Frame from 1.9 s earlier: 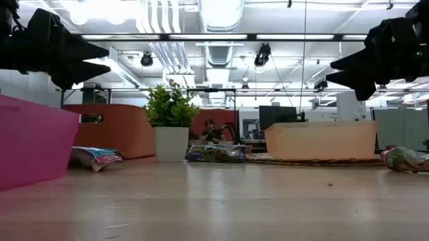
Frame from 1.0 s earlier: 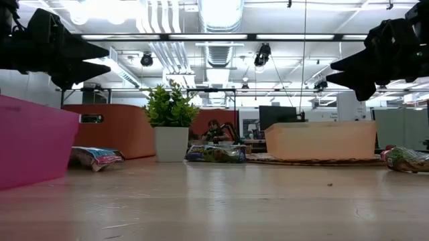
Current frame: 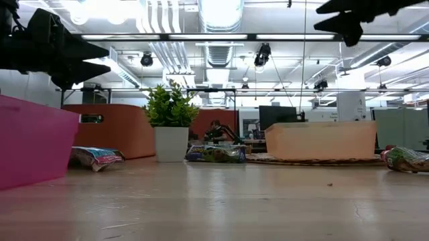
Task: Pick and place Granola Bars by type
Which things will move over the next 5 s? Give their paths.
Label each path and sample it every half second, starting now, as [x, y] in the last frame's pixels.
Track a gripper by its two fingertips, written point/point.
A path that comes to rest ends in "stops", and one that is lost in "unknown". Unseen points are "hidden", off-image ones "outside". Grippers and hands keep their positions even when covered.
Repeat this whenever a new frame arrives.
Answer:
robot's right gripper: [315, 13]/[313, 27] [295, 7]/[296, 28] [273, 3]/[278, 23] [280, 0]/[277, 26] outside/[291, 19] outside outside outside outside outside outside

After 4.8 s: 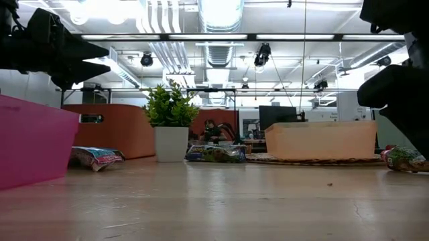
red and green granola bar: [410, 159] [412, 141] [413, 123] [408, 98] [360, 40] [327, 34] [313, 58] [303, 86] [298, 114] hidden hidden
robot's right gripper: outside outside outside [405, 112]/[404, 112] [352, 43]/[352, 43] [320, 42]/[320, 42] [304, 58]/[304, 58] [295, 89]/[295, 89] [291, 125]/[291, 125] [292, 143]/[292, 143] [294, 148]/[294, 148]

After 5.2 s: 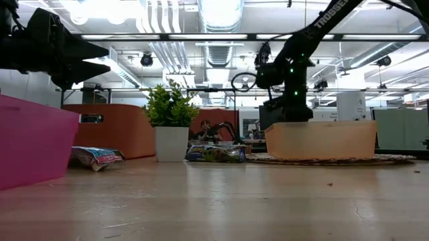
robot's right gripper: [294, 141]/[293, 140] [290, 109]/[291, 108] [282, 79]/[280, 77] [296, 66]/[286, 63] [360, 49]/[331, 47] outside/[417, 27] outside outside outside outside outside

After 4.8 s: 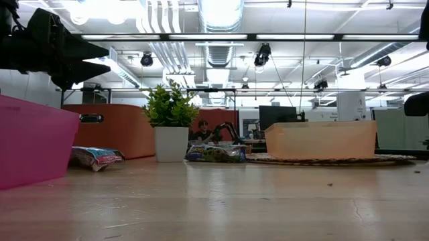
red and silver granola bar: hidden hidden hidden hidden [404, 15] [363, 44] [320, 77] [299, 104] [294, 125] hidden hidden
robot's right gripper: outside outside outside outside outside [362, 50]/[361, 50] [312, 88]/[312, 88] [300, 118]/[300, 118] [294, 132]/[294, 132] [304, 146]/[304, 146] [302, 143]/[299, 142]

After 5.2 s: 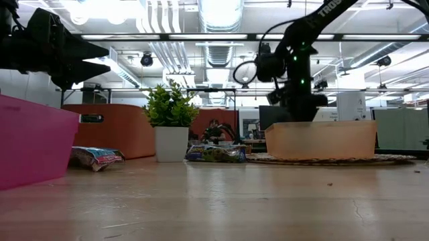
robot's right gripper: [303, 134]/[299, 133] [296, 101]/[301, 99] [291, 72]/[306, 73] [294, 48]/[309, 54] [315, 58]/[322, 56] [322, 70]/[330, 67] [319, 79]/[329, 76] [312, 82]/[319, 80] [317, 109]/[326, 108] [316, 128]/[325, 127] [313, 140]/[323, 141]

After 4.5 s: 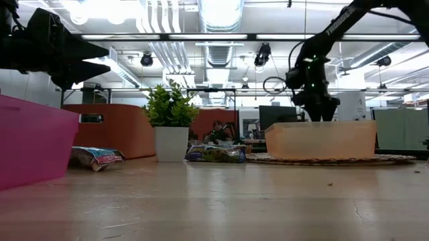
blue-grey wrapped granola bar: hidden hidden hidden hidden hidden hidden hidden hidden [320, 97] [313, 112] [307, 124]
robot's right gripper: [316, 128]/[325, 127] [313, 140]/[323, 141] [313, 146]/[323, 146] [315, 148]/[323, 148] [319, 148]/[320, 148] [321, 141]/[321, 141] [322, 119]/[323, 119] [314, 96]/[314, 96] [297, 88]/[297, 88] [290, 107]/[290, 107] [295, 126]/[295, 126]

